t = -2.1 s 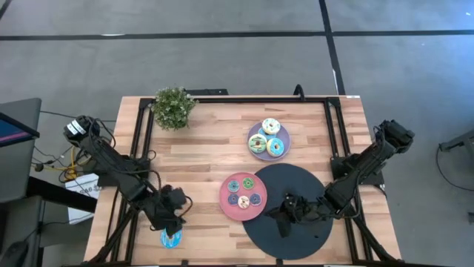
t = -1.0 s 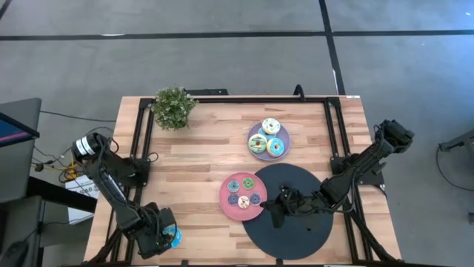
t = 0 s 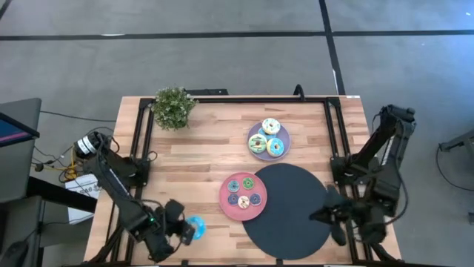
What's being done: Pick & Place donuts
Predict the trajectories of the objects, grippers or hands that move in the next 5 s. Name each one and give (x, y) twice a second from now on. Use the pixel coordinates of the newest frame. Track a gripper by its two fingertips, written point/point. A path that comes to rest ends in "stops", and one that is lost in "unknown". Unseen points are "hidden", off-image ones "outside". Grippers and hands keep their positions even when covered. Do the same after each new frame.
blue frosted donut: (194, 227) (241, 184) (256, 145) (266, 134) stops
robot's left gripper: (187, 225)/(190, 227) (235, 180)/(238, 183) (249, 140)/(251, 142) (263, 129)/(266, 132) (263, 130)/(267, 133) (261, 127)/(269, 132) (260, 130)/(263, 133) (264, 165)/(264, 165) (267, 170)/(267, 170) (251, 179)/(251, 179) (222, 162)/(222, 162)
robot's right gripper: (308, 218)/(308, 218) (314, 199)/(314, 199) (306, 167)/(306, 167) (301, 158)/(301, 158) (303, 159)/(303, 159) (304, 161)/(304, 161) (304, 161)/(304, 161) (303, 159)/(303, 159) (301, 157)/(301, 157) (297, 154)/(297, 154) (288, 159)/(288, 159)

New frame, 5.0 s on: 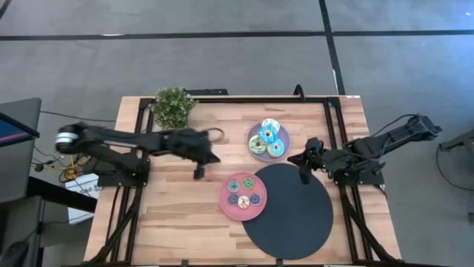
robot's left gripper: (222, 162)/(222, 162) (197, 154)/(197, 154) (183, 154)/(183, 154) (183, 158)/(183, 158) (184, 165)/(184, 165) (186, 158)/(186, 158) stops
robot's right gripper: (288, 159)/(288, 159) (283, 156)/(283, 156) (282, 154)/(282, 154) (282, 154)/(282, 154) (282, 154)/(282, 154) (282, 154)/(282, 154) (285, 155)/(285, 155) (282, 157)/(282, 157) (284, 152)/(284, 152) (300, 149)/(300, 149) (297, 158)/(297, 158)

